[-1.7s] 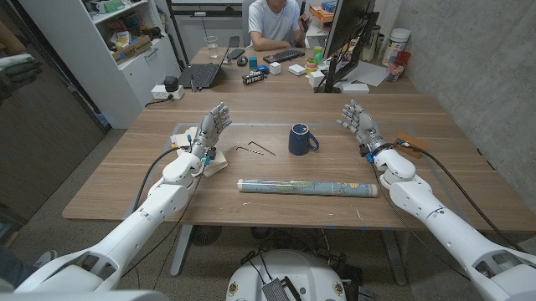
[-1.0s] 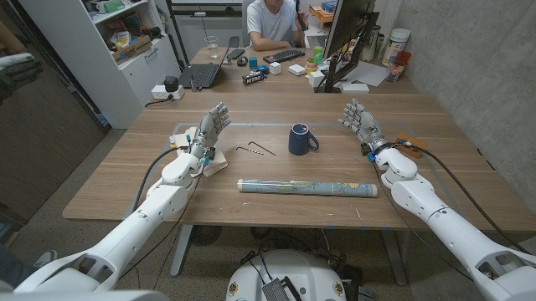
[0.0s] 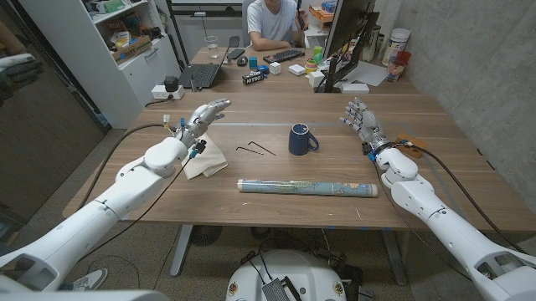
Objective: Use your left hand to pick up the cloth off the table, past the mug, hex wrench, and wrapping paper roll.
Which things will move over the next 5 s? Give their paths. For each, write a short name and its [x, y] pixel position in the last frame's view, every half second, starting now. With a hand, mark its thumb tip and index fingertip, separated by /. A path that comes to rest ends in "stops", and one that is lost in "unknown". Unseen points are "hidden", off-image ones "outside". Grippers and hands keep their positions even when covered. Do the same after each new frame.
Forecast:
left robot hand: [224, 115]/[230, 102] [235, 112]/[235, 101] [247, 112]/[242, 101] [254, 118]/[251, 104] [251, 127]/[252, 110] [241, 134]/[245, 116] [228, 141]/[236, 122] [213, 145]/[223, 126] [203, 149]/[215, 128] [199, 152]/[210, 130] [196, 154]/[207, 131]

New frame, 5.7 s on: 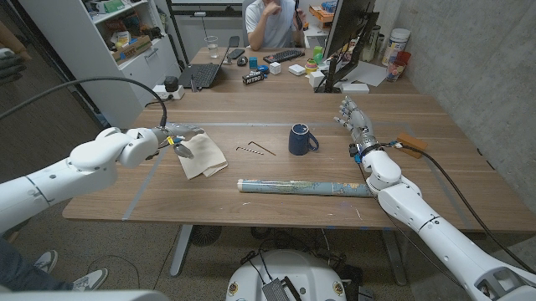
left robot hand: [193, 156]/[204, 132] [196, 154]/[205, 130] [198, 150]/[207, 128] [200, 149]/[209, 128] [200, 152]/[208, 131] [201, 156]/[208, 136] [202, 155]/[209, 138] [204, 152]/[210, 137] [206, 149]/[210, 138] [206, 152]/[212, 142] [206, 154]/[213, 147]

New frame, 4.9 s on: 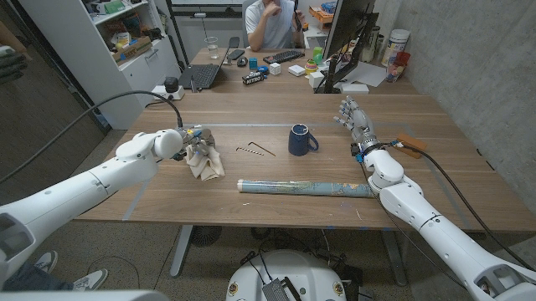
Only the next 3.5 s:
cream cloth: [205, 160] [206, 163] [206, 163] [205, 157] [205, 149] [203, 140] [201, 125] [198, 110]
left robot hand: [206, 154]/[213, 146] [208, 158]/[214, 149] [209, 157]/[215, 148] [207, 149]/[214, 140] [206, 140]/[214, 131] [205, 131]/[214, 123] [204, 116]/[212, 109] [202, 100]/[211, 91]

